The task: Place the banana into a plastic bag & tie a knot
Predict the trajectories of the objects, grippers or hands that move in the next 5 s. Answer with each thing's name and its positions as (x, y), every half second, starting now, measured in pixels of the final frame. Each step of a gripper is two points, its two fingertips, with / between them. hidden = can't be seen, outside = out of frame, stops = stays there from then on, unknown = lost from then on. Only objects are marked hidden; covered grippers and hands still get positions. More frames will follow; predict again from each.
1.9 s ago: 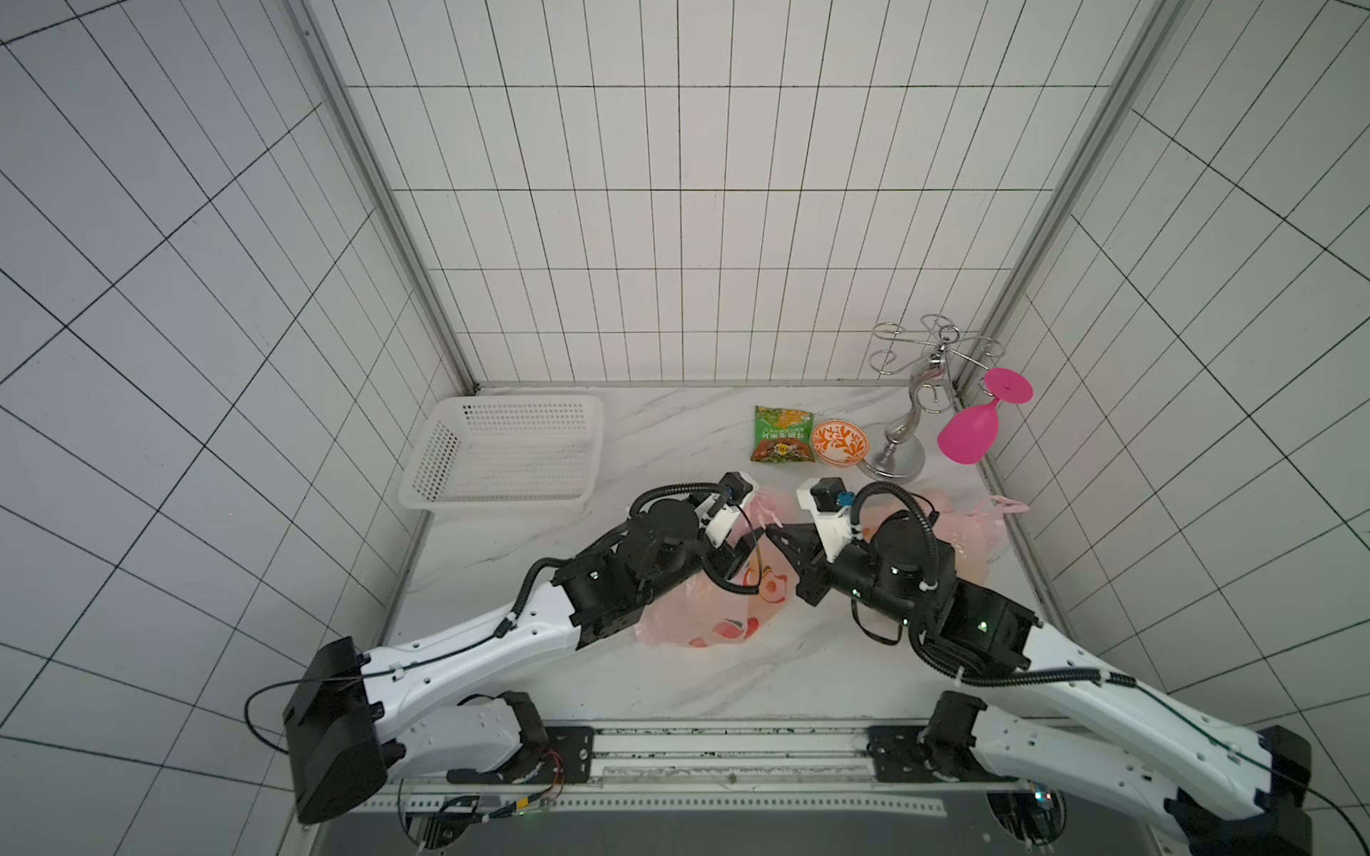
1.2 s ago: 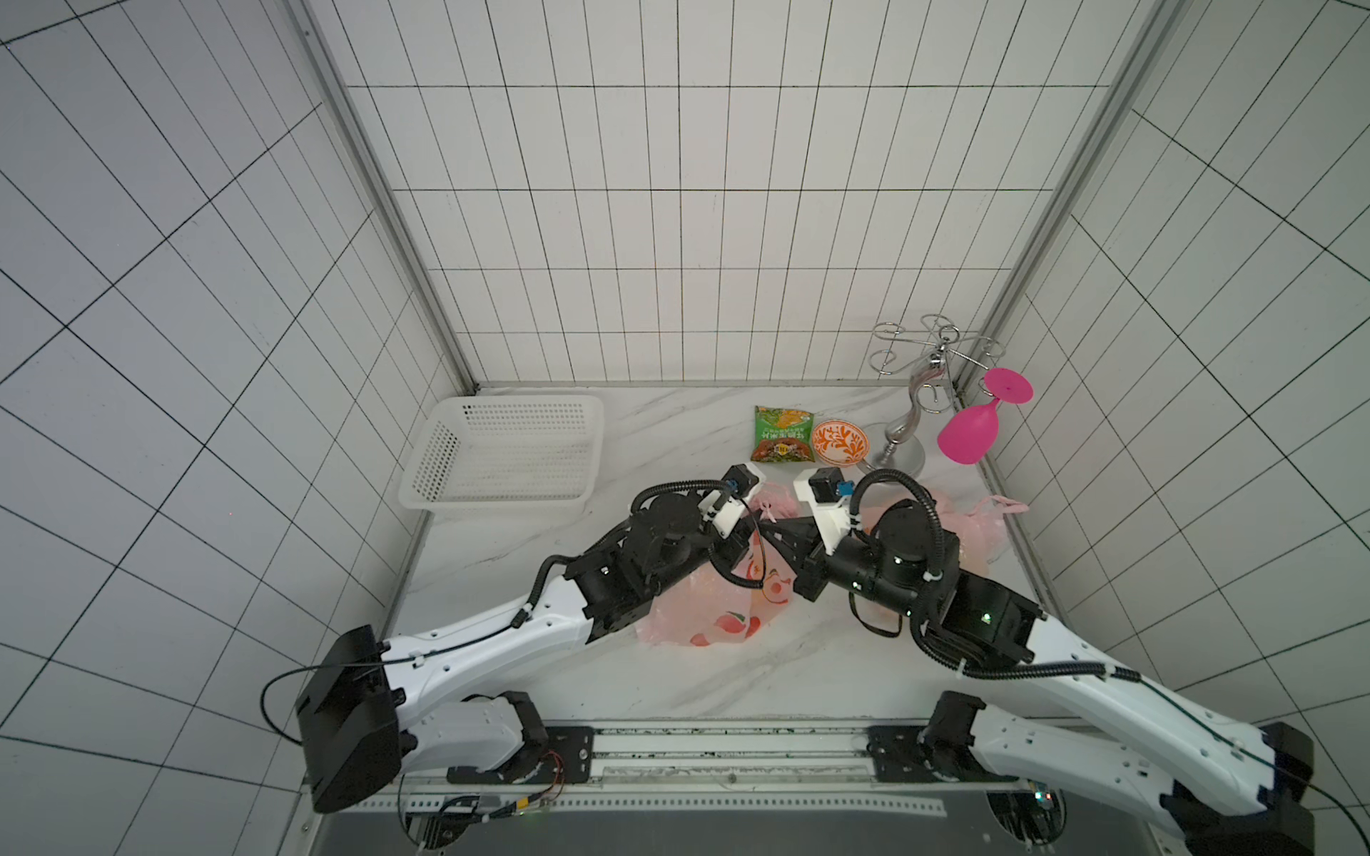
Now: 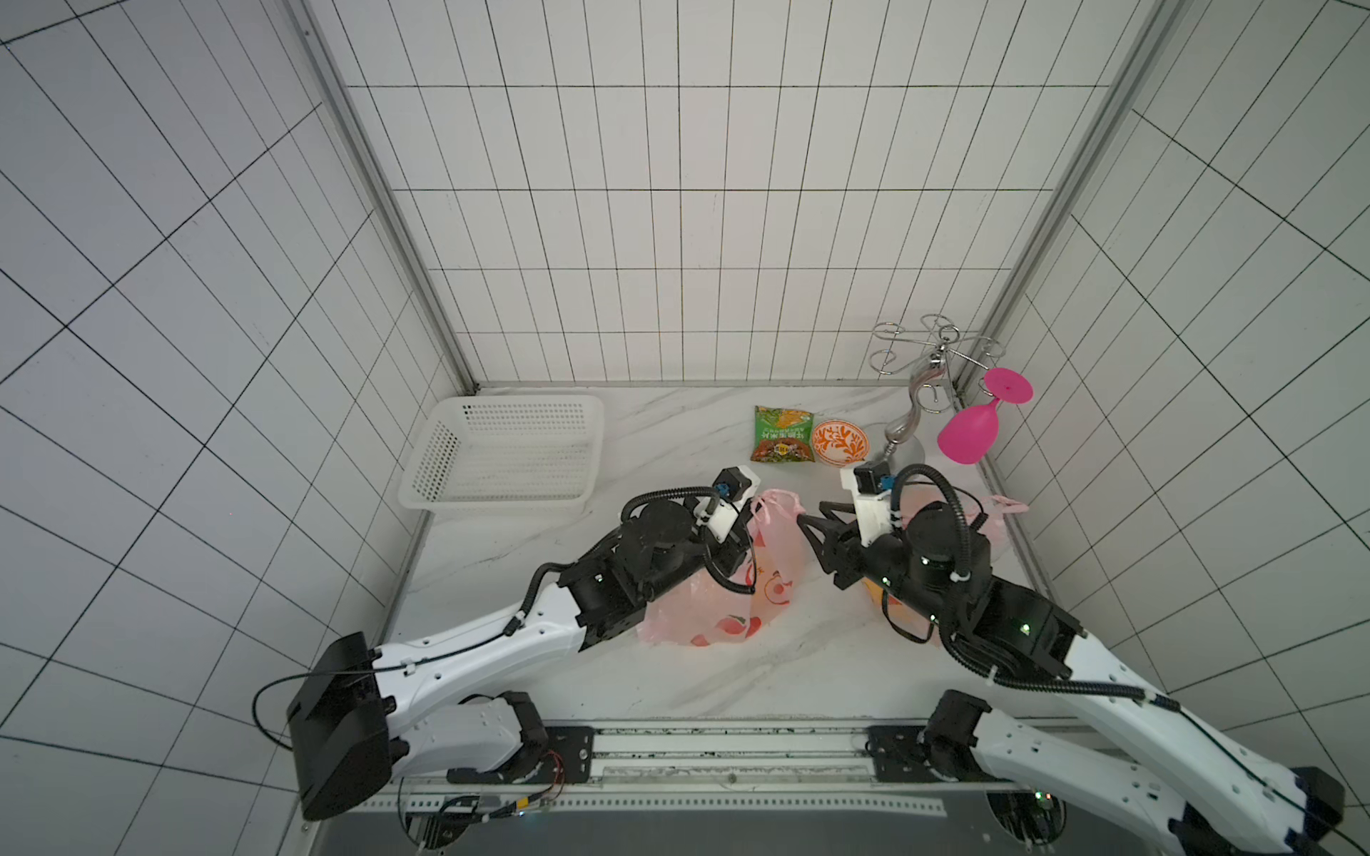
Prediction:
left gripper: (753, 522)/(756, 526) (753, 525)/(756, 530) (753, 529)/(755, 533) (748, 529)/(750, 534) (741, 526)/(743, 533) (705, 509)/(724, 522) (681, 495)/(711, 514) (704, 501)/(726, 518) (718, 506)/(736, 522) (723, 509)/(734, 520) (726, 529)/(741, 542)
right gripper: (820, 505)/(796, 518) (792, 528)/(780, 538) (765, 549)/(762, 556) (750, 540)/(748, 554) (747, 537)/(745, 550) (747, 530)/(744, 545) (747, 524)/(743, 541) (747, 524)/(743, 541) (748, 521)/(744, 538) (741, 507)/(741, 520) (729, 504)/(729, 513)

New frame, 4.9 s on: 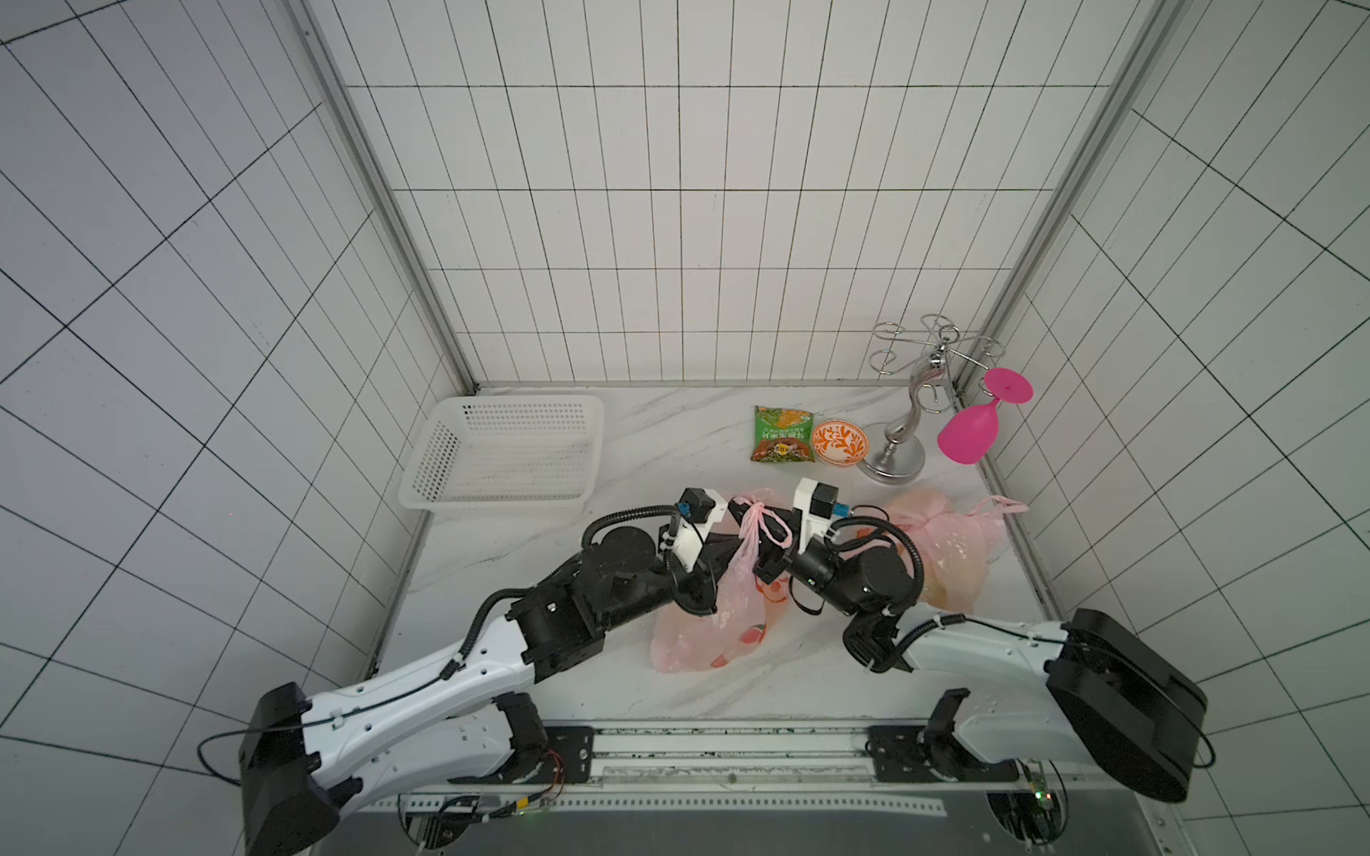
left gripper: (732, 533)/(743, 541) (709, 518)/(736, 544) (726, 507)/(732, 514) (736, 510)/(743, 518) (737, 515)/(743, 524) (734, 521)/(740, 529) (722, 522)/(727, 528) (713, 527)/(717, 532) (713, 535)/(719, 544) stops
right gripper: (730, 503)/(730, 511) (726, 507)/(726, 516) (726, 509)/(728, 518) (726, 511)/(728, 519) (724, 515)/(726, 524) (729, 524)/(730, 533) (738, 532)/(738, 541) (743, 535)/(743, 544) stops

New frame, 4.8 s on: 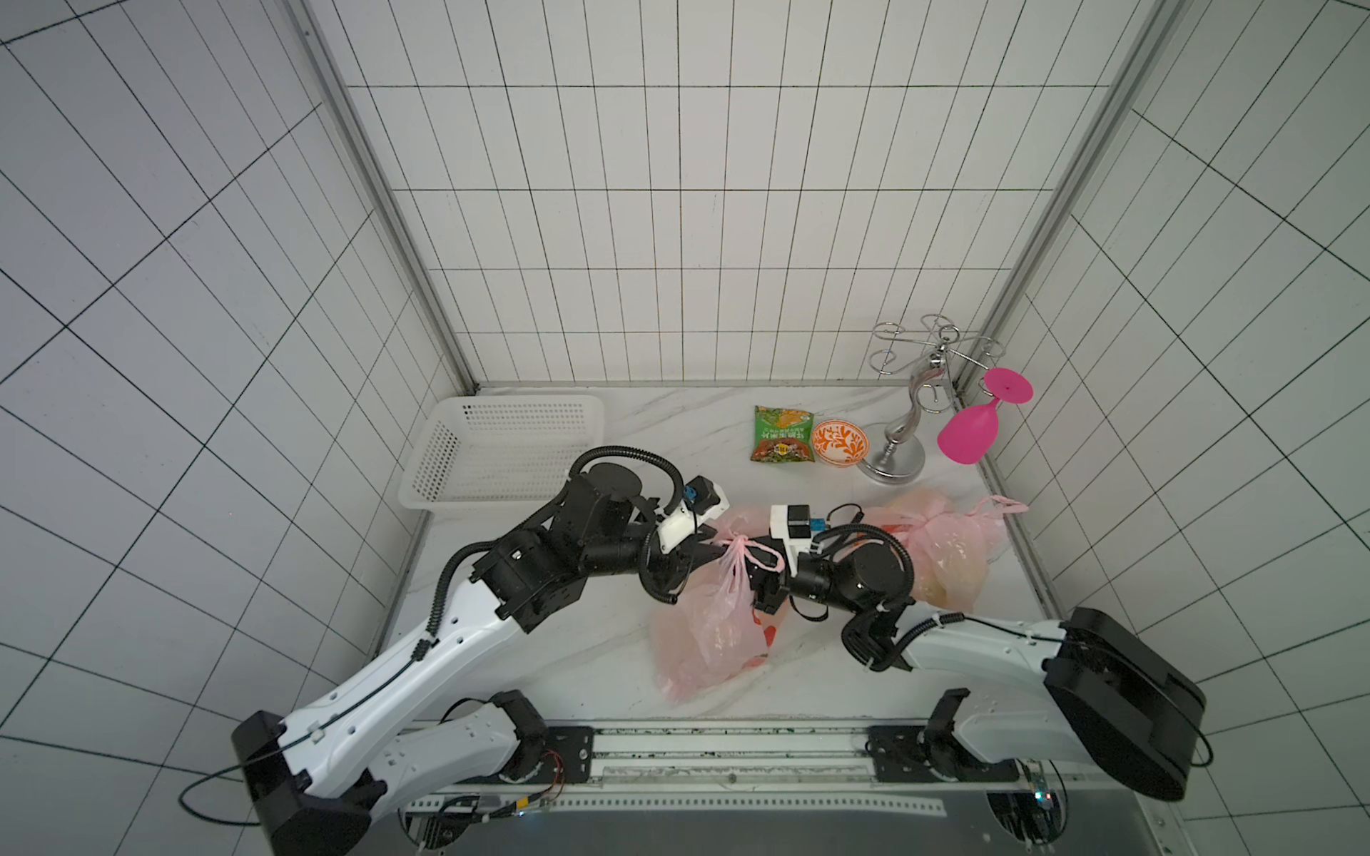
left gripper: (715, 529)/(726, 548) (717, 530)/(724, 542) (717, 528)/(721, 534) (708, 520)/(712, 524) (714, 528)/(718, 532) (718, 531)/(722, 536) (705, 520)/(709, 525) (691, 511)/(695, 516) (681, 511)/(686, 516) (658, 518)/(662, 523) (639, 522)/(643, 526)
right gripper: (741, 537)/(741, 548) (738, 534)/(738, 563) (744, 531)/(741, 575) (772, 535)/(758, 575) (766, 541)/(750, 577) (763, 539)/(752, 560) (763, 545)/(761, 550) (774, 544)/(772, 548) stops

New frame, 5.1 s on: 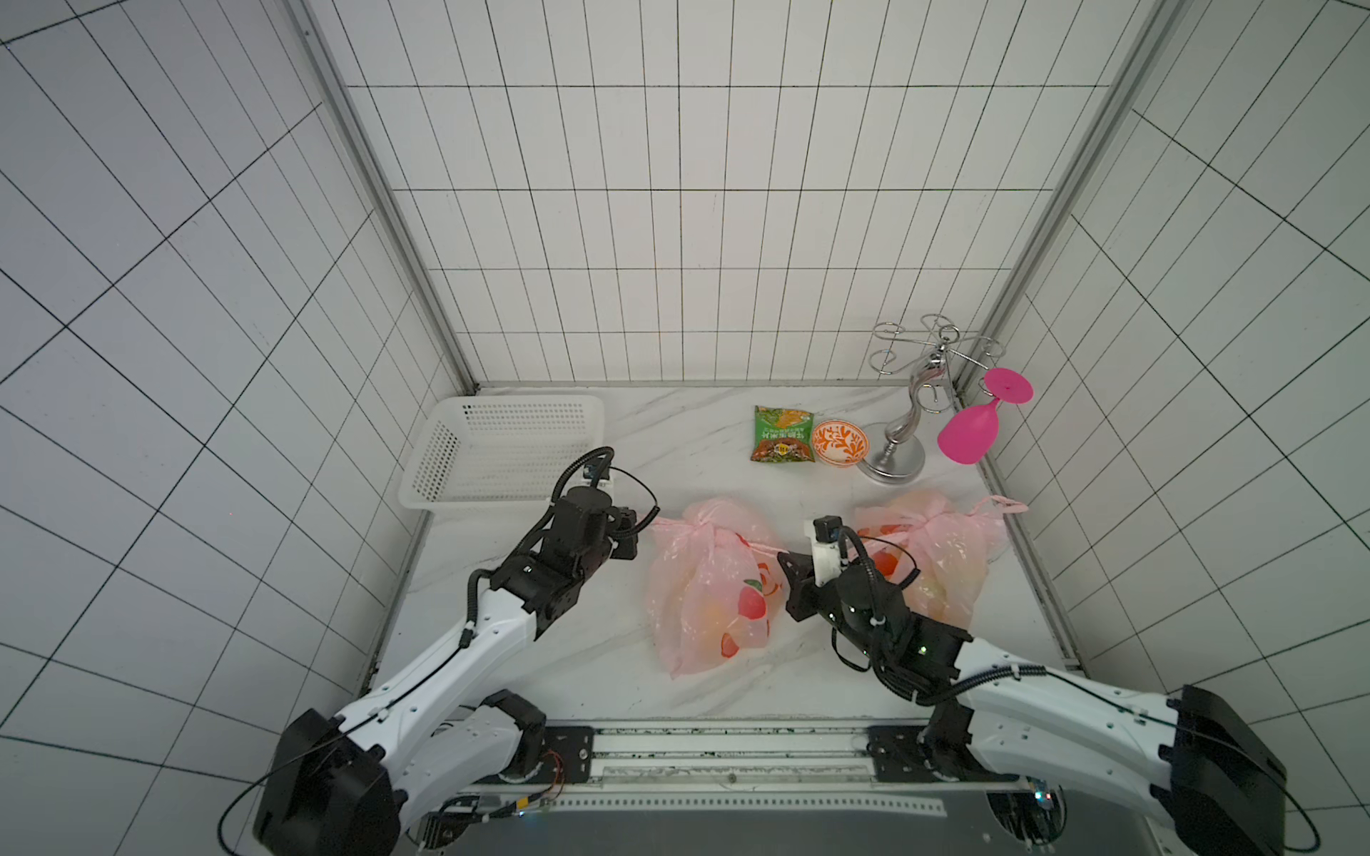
pink plastic bag: (713, 584) (728, 583) (736, 582) (736, 582) (743, 565) (750, 544) (745, 534) (730, 531) (715, 529) stops
left gripper: (636, 522)/(640, 526) (630, 507)/(639, 510) (643, 502)/(654, 506) (683, 510)/(694, 518) (681, 506)/(689, 513) (667, 499)/(672, 504) (644, 498)/(658, 499) (614, 500)/(646, 495) (584, 503)/(634, 492) (527, 494)/(584, 490) (537, 481)/(593, 484)
right gripper: (779, 552)/(777, 556) (798, 549)/(796, 554) (808, 547)/(806, 552) (805, 546)/(803, 550) (813, 529)/(811, 534) (822, 509)/(820, 515) (842, 498)/(832, 502) (868, 494)/(844, 493) (895, 490)/(856, 484) (923, 492)/(871, 490) (940, 484)/(886, 484)

